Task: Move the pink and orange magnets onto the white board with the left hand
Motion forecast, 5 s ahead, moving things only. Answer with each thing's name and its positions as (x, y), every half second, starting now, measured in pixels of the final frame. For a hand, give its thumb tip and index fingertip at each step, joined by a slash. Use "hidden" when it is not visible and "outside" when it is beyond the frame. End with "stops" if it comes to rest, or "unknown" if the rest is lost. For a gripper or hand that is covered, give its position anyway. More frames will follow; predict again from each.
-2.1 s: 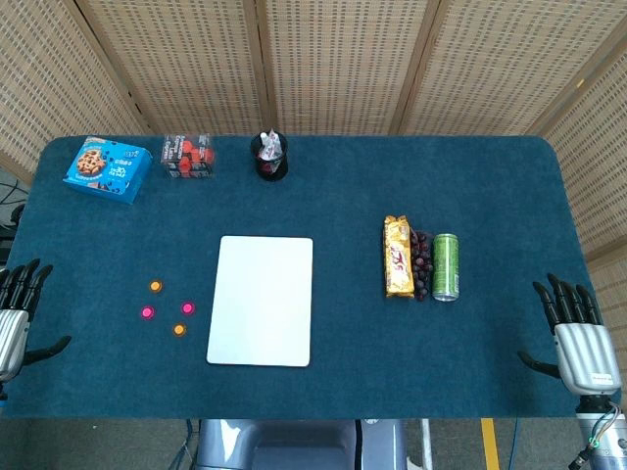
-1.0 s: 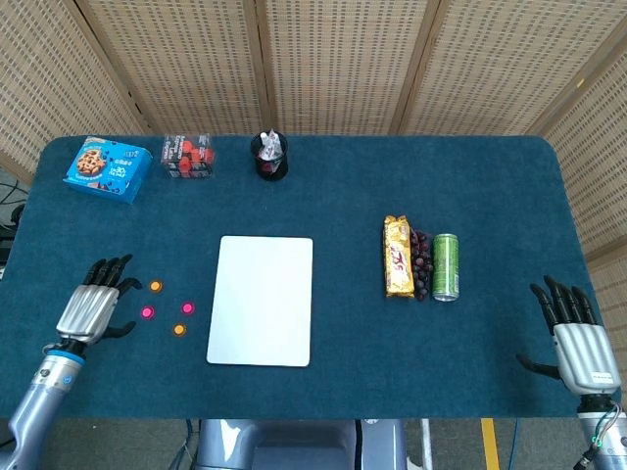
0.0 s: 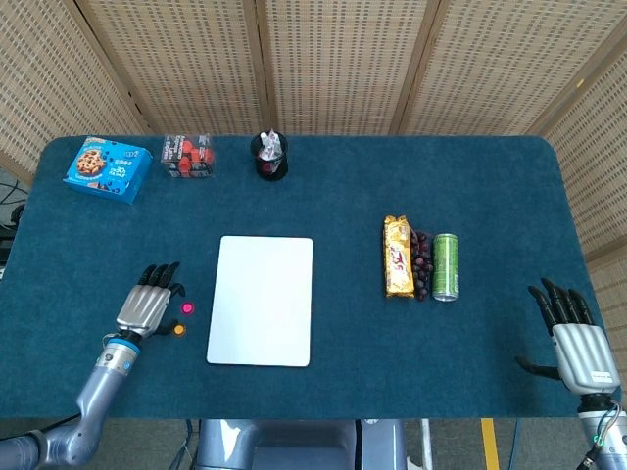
pink magnet: (187, 307) (187, 307) (187, 307) (185, 308) (209, 306) (232, 314) stops
orange magnet: (179, 330) (179, 330) (179, 330) (179, 330) (179, 330) hidden (179, 330) (179, 330) (179, 330) (178, 330) (193, 331)
left hand: (176, 321)/(183, 295) (182, 319)/(189, 294) (186, 318)/(192, 297) (185, 317)/(188, 301) (208, 316)/(214, 296) (221, 325)/(229, 296) (178, 332)/(189, 301) (167, 339)/(177, 311) (173, 341)/(182, 316) (175, 340)/(182, 320) (191, 339)/(197, 322)

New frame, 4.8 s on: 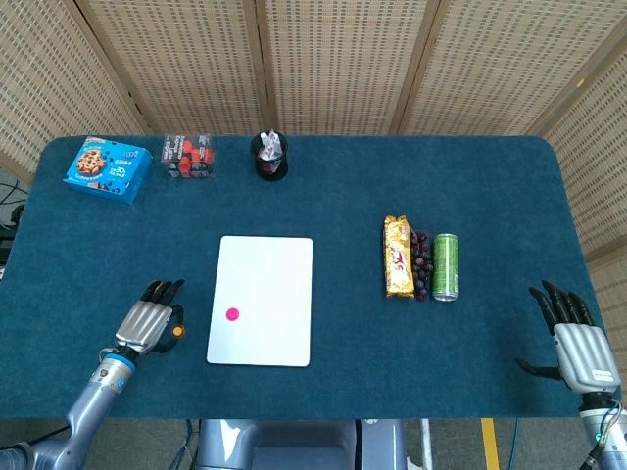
orange magnet: (177, 331) (218, 330) (229, 338) stops
pink magnet: hidden (147, 312) (147, 312) hidden (147, 312) (147, 312) (147, 312) (164, 312) (212, 313) (257, 314) (256, 316)
left hand: (175, 340)/(180, 322) (215, 339)/(221, 321) (224, 347)/(239, 315) (177, 325)/(186, 298) (134, 317)/(141, 295) (139, 321)/(145, 302) (143, 321)/(147, 305) (159, 320)/(164, 304) (207, 321)/(213, 304) (252, 321)/(257, 306) (252, 324)/(256, 309)

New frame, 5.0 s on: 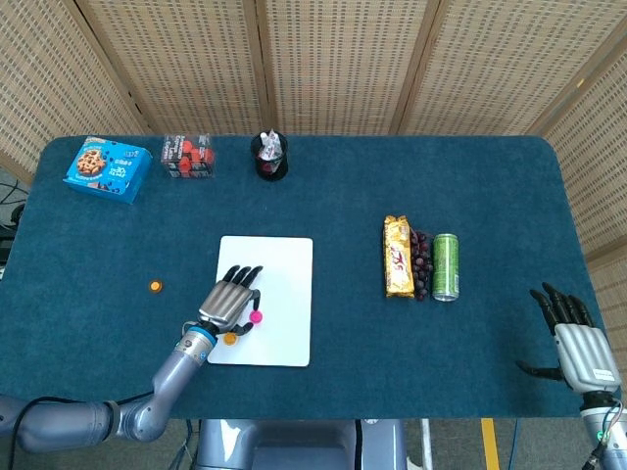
orange magnet: (156, 286) (156, 286) (156, 286) (156, 286) (156, 286) (157, 287) (173, 290) (230, 325) (252, 338) (257, 340) (257, 340)
left hand: (252, 324)/(256, 309) (246, 319)/(257, 294) (170, 297)/(177, 270) (142, 291)/(147, 266) (149, 294)/(153, 272) (154, 296)/(157, 279) (171, 299)/(175, 283) (226, 334)/(234, 317) (249, 346)/(256, 330) stops

